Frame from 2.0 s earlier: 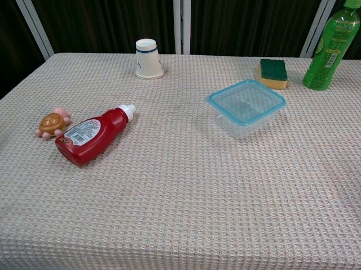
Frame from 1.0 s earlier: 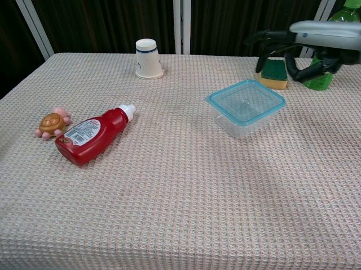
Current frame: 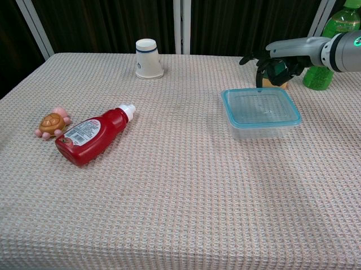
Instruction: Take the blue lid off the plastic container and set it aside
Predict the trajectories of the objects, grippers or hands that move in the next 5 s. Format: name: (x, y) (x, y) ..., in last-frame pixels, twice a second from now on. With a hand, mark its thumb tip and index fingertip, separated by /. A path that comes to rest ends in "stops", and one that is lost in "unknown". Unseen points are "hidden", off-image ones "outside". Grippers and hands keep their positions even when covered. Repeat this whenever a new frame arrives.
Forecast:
blue plastic lid: (261, 107) (273, 125) (274, 126) (261, 124) (204, 122) (202, 114) (201, 106) (205, 116) (205, 116) (206, 116) (216, 122)
clear plastic container: (261, 115) (272, 133) (272, 133) (260, 132) (204, 130) (202, 123) (202, 117) (205, 124) (205, 124) (206, 124) (216, 130)
right robot hand: (271, 80)/(240, 64) (322, 114)/(277, 91) (351, 119)/(329, 61) (302, 136)/(266, 74) (209, 151)/(173, 87) (203, 138)/(175, 79) (199, 123)/(176, 81) (175, 139)/(150, 79) (196, 81)/(173, 61) (211, 85)/(189, 72) (254, 86)/(231, 63)

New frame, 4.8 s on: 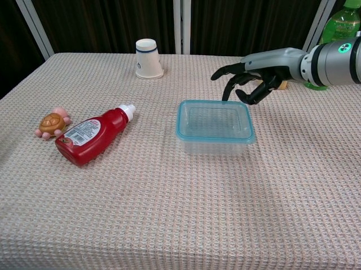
blue plastic lid: (215, 121) (218, 124) (218, 124) (218, 124) (218, 124) (218, 124) (208, 117) (198, 112) (194, 112) stops
clear plastic container: (215, 129) (217, 131) (217, 131) (217, 131) (217, 131) (217, 131) (208, 124) (197, 119) (194, 119) (192, 120) (191, 121)
left robot hand: outside (20, 124)/(70, 45) (145, 141)/(211, 85) (179, 143)/(225, 96) (180, 142)/(218, 99) (184, 146)/(220, 103) (178, 139)/(206, 98) (170, 135)/(193, 94) (166, 135)/(190, 95) (163, 136)/(189, 96) (162, 138)/(188, 98)
right robot hand: (236, 91)/(212, 79) (280, 78)/(260, 38) (355, 53)/(342, 7) (347, 62)/(330, 2) (345, 69)/(327, 9) (345, 75)/(326, 16) (303, 115)/(275, 70) (251, 139)/(226, 97) (232, 142)/(208, 104) (222, 140)/(200, 106) (219, 135)/(198, 102)

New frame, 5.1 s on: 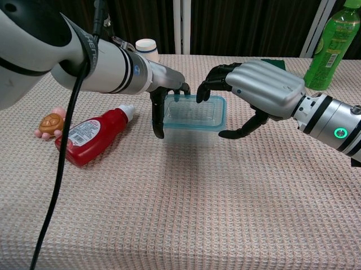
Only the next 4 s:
blue plastic lid: (191, 112) (190, 111) (190, 110) (190, 109) (191, 103) (191, 101) (193, 88) (238, 66) (266, 93)
clear plastic container: (191, 121) (189, 121) (189, 121) (191, 121) (193, 119) (189, 122) (191, 126) (191, 128) (190, 129)
left robot hand: (161, 138)/(187, 98) (156, 139)/(186, 100) (156, 140)/(186, 100) (158, 140)/(188, 99) (161, 140)/(193, 95) (151, 128)/(183, 81) (119, 121)/(151, 72) (64, 97)/(91, 41) (14, 78)/(29, 10)
right robot hand: (219, 134)/(198, 102) (217, 128)/(199, 97) (215, 124)/(200, 95) (212, 119)/(202, 97) (207, 106)/(202, 101) (206, 105)/(206, 100) (212, 86)/(213, 80) (256, 61)/(254, 51) (279, 93)/(269, 76)

